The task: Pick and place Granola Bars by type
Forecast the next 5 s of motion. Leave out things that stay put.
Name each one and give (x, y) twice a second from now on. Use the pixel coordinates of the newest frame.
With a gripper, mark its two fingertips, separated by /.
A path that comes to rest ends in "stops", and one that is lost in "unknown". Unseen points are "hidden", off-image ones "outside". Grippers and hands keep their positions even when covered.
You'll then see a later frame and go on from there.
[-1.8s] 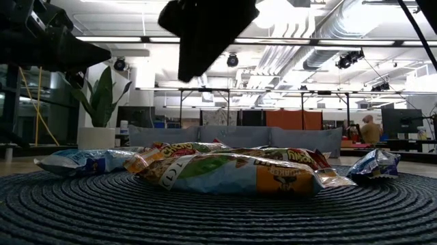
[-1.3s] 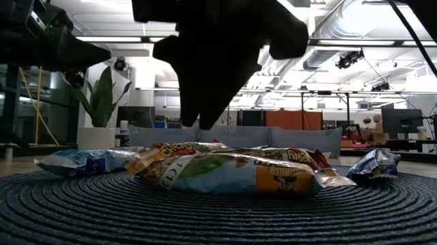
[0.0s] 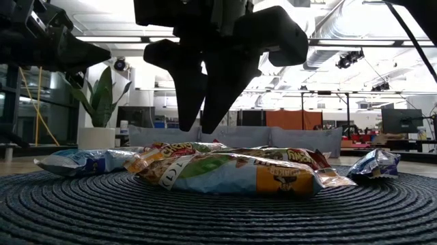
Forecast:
red Chewy granola bar: (191, 151) (191, 151) (191, 151) (191, 151) (191, 149) (173, 124) (145, 88) hidden hidden (161, 19) (164, 53)
right gripper: (184, 131)/(207, 133) (184, 132)/(210, 133) (183, 148)/(205, 152) (189, 154)/(206, 158) (192, 155)/(205, 158) (173, 127)/(183, 131) (145, 93)/(152, 97) outside outside (159, 16)/(163, 20) (161, 52)/(165, 54)

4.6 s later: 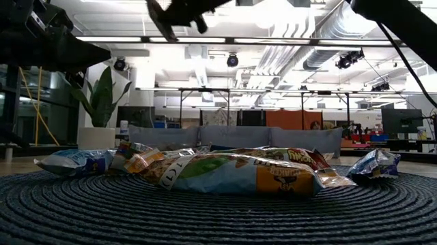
red Chewy granola bar: (161, 19) (165, 62) (165, 103) (176, 111) (176, 124) (175, 128) (172, 148) stops
right gripper: (159, 16)/(163, 20) (161, 61)/(165, 63) (162, 101)/(166, 102) (173, 110)/(177, 112) (173, 123)/(177, 124) (171, 127)/(176, 128) (167, 118)/(175, 125) (154, 74)/(162, 87) (144, 63)/(157, 75) (122, 97)/(142, 106) (113, 125)/(135, 131)

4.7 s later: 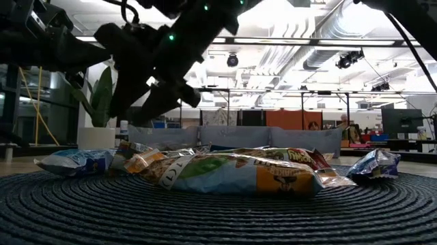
right gripper: (110, 117)/(133, 125) (115, 130)/(136, 135) (121, 143)/(139, 145) (127, 153)/(142, 152) (133, 157)/(145, 156) (135, 157)/(145, 156) (134, 117)/(141, 117) (135, 63)/(141, 63) outside outside outside

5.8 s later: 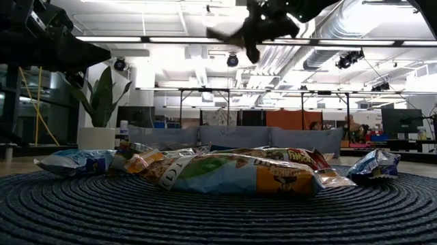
orange-brown granola bar: (229, 38) (228, 79) (232, 112) hidden hidden hidden hidden hidden hidden hidden hidden
right gripper: (225, 40)/(229, 38) (231, 82)/(234, 80) (238, 114)/(240, 112) (236, 113)/(239, 111) (234, 112)/(237, 110) (229, 106)/(233, 104) (212, 81)/(216, 79) (225, 117)/(228, 116) (232, 143)/(233, 140) (235, 154)/(235, 150) (236, 157)/(236, 154)

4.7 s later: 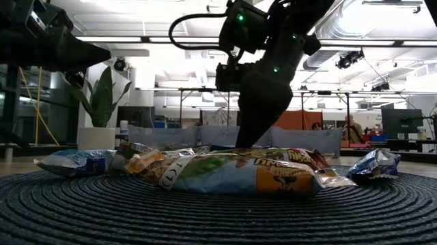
dark blue and brown granola bar: (236, 151) (236, 151) (236, 151) (227, 136) (179, 75) (196, 49) (228, 42) (255, 73) (282, 105) (304, 135) (309, 150)
right gripper: (236, 158)/(236, 154) (237, 157)/(237, 154) (240, 157)/(241, 154) (232, 142)/(234, 140) (189, 81)/(194, 78) (206, 53)/(209, 51) (235, 44)/(237, 43) (258, 77)/(260, 75) (281, 110)/(283, 108) (299, 136)/(302, 134) (297, 132)/(300, 131)

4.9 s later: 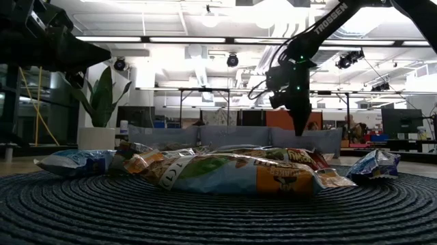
right gripper: (298, 136)/(300, 135) (296, 117)/(299, 116) (289, 81)/(292, 79) (281, 45)/(285, 43) (301, 64)/(309, 58) (327, 96)/(342, 85) (354, 128)/(374, 112) (334, 120)/(378, 118) (333, 148)/(384, 150) (346, 167)/(403, 170) (358, 171)/(397, 175)

